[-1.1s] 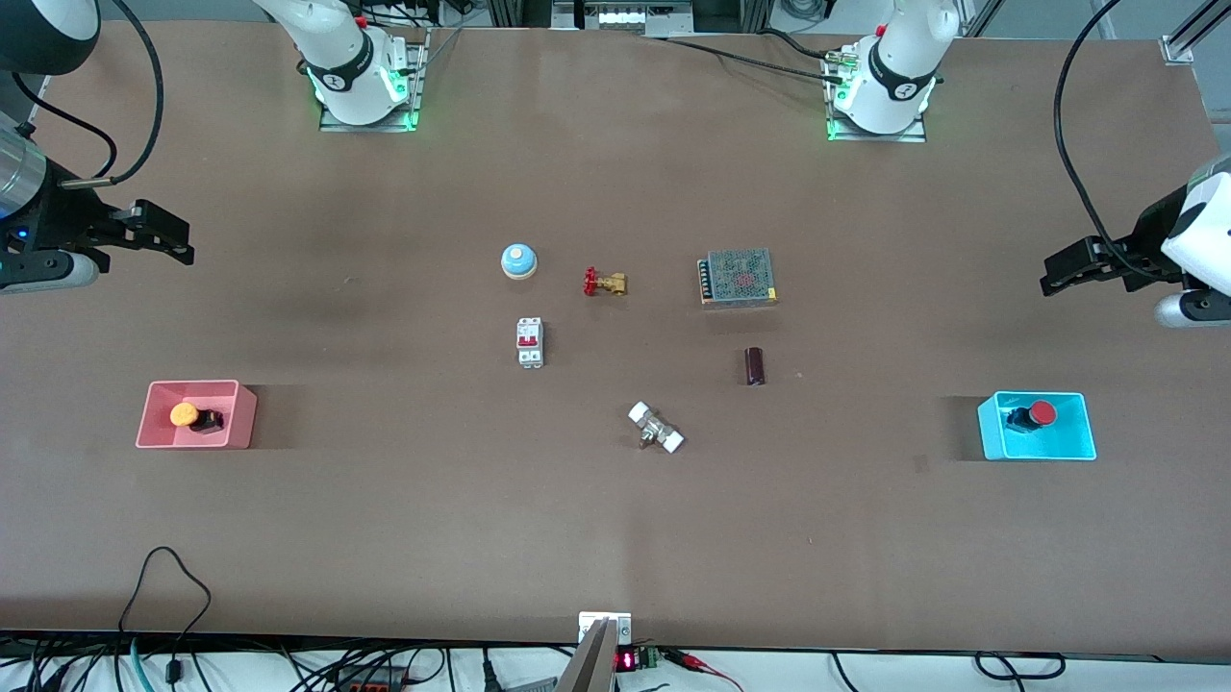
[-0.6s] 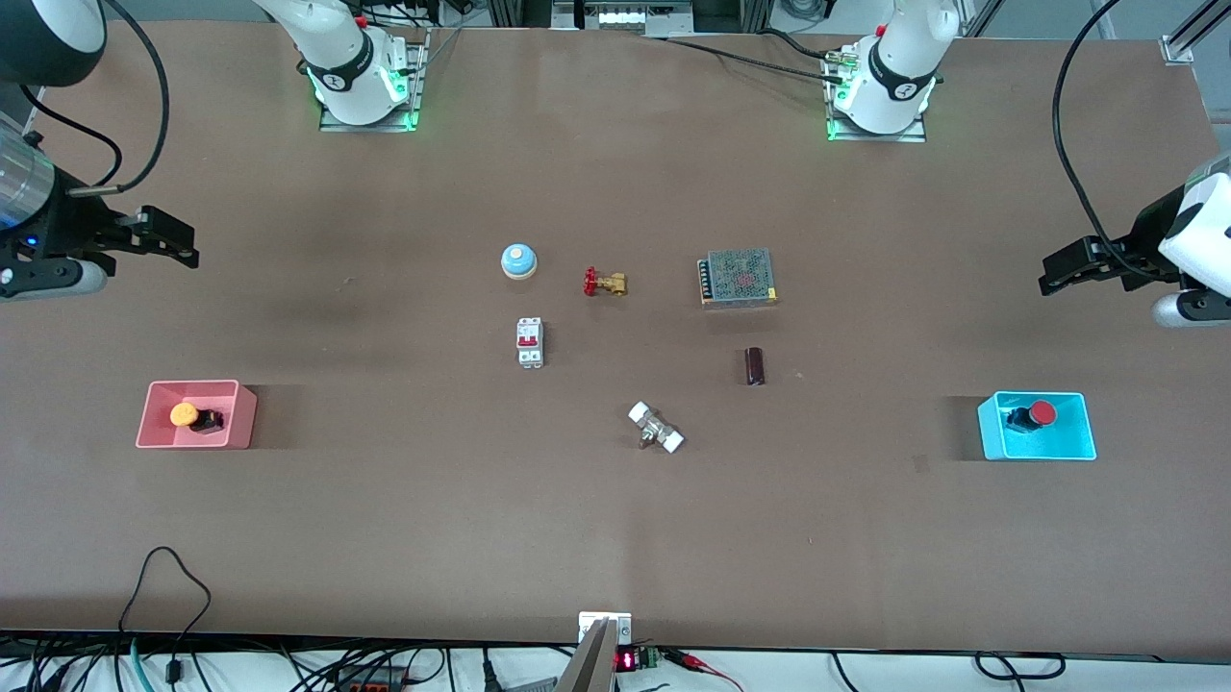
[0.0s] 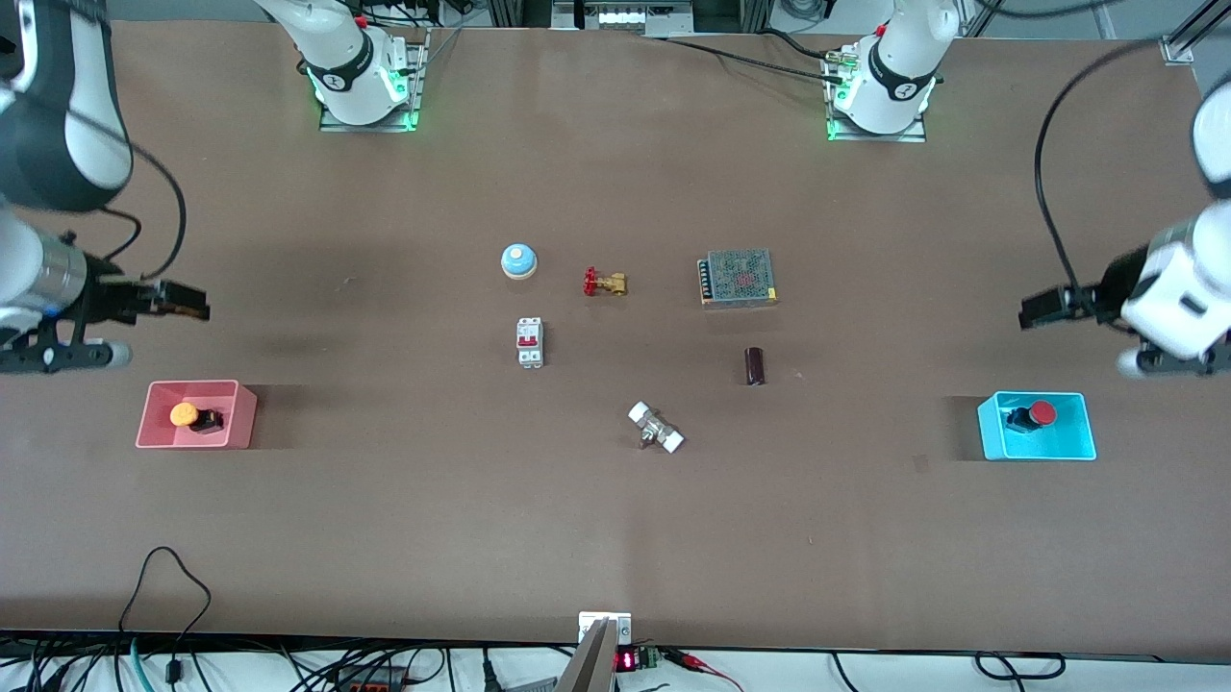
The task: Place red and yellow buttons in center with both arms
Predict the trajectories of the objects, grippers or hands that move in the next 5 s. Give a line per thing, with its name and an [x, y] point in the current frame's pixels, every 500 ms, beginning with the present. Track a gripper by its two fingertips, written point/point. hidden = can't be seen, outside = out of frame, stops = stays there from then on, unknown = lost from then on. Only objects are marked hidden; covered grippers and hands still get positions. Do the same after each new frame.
yellow push button: [196, 417] [196, 417] [196, 417] [196, 417] [196, 417] [196, 417] [196, 417] [195, 417] [190, 409] [223, 368] [382, 358]
red push button: [1033, 415] [1033, 415] [1033, 415] [1033, 415] [1033, 415] [1033, 415] [1033, 415] [1033, 415] [1043, 415] [1074, 407] [937, 355]
robot's left gripper: [1024, 323]/[1093, 319] [1032, 403]/[1089, 392] [1023, 422]/[1075, 416] [1016, 423]/[1067, 421] [1004, 410]/[1054, 410] [1004, 410]/[1043, 409] [1008, 416]/[1046, 417] [1010, 416]/[1041, 416] [1015, 416]/[1039, 416] [1066, 398]/[1094, 400] [920, 348]/[946, 350]
robot's right gripper: [135, 320]/[202, 316] [129, 378]/[194, 376] [121, 414]/[185, 411] [135, 419]/[195, 416] [149, 416]/[208, 412] [159, 421]/[216, 415] [167, 422]/[214, 416] [181, 422]/[207, 418] [175, 419]/[197, 415] [214, 368]/[238, 366] [373, 364]/[394, 364]

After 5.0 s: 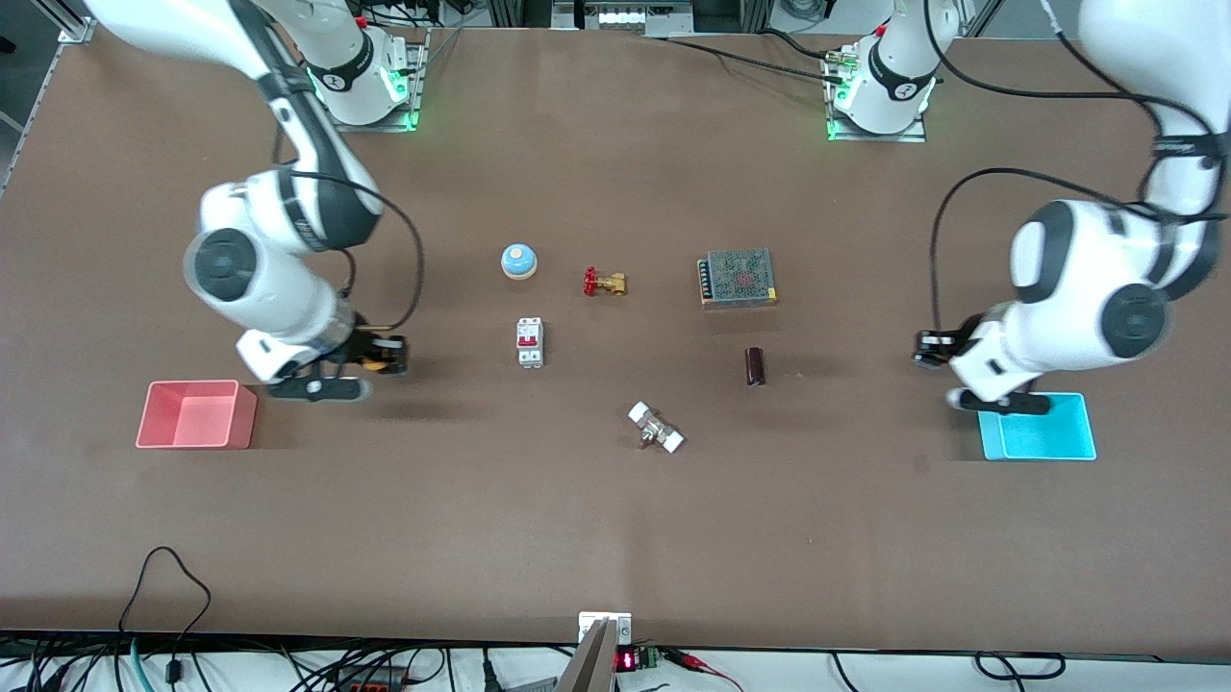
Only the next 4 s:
yellow push button: [385, 358] [402, 359] [419, 360] [436, 361] stops
red push button: [935, 354] [917, 359] [899, 364] [882, 369] stops
robot's left gripper: [919, 348]/[944, 350] [883, 357]/[906, 359] [869, 366]/[892, 366] [861, 368]/[888, 368] [920, 397]/[975, 392] [1014, 381]/[1078, 372] [1058, 322]/[1129, 313] [1059, 293]/[1132, 287] unknown
robot's right gripper: [374, 364]/[396, 364] [418, 361]/[438, 361] [419, 360]/[443, 360] [410, 365]/[450, 365] [335, 370]/[394, 372] [133, 301]/[208, 306] [113, 282]/[188, 288] [115, 276]/[190, 282] unknown

